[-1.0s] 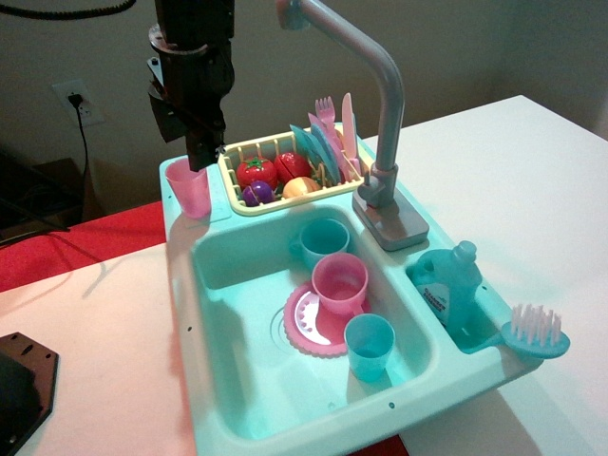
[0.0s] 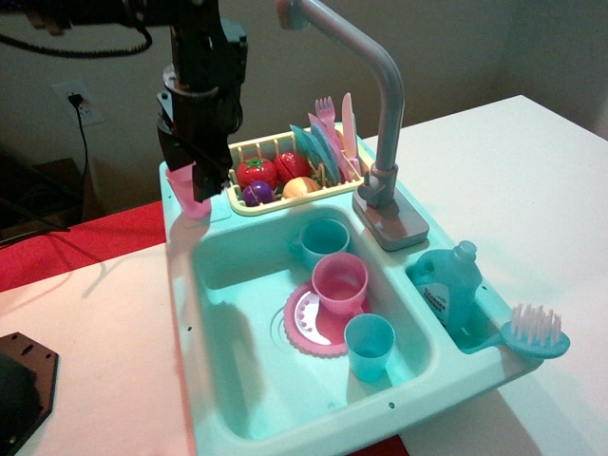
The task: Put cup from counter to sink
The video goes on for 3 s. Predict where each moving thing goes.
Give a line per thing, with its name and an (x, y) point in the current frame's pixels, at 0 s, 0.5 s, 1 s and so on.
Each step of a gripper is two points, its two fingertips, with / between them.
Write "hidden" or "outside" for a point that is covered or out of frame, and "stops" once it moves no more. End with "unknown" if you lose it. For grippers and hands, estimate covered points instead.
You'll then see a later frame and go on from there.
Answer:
pink plastic cup: (190, 187) (189, 188) (186, 189) (207, 186) (252, 205) (274, 235) (266, 237)
black robot gripper: (200, 200)/(173, 171) (196, 211)/(177, 185) (190, 213)/(184, 195) (214, 211)/(205, 192) (260, 235)/(250, 214) (280, 262)/(272, 241) (271, 263)/(263, 237)

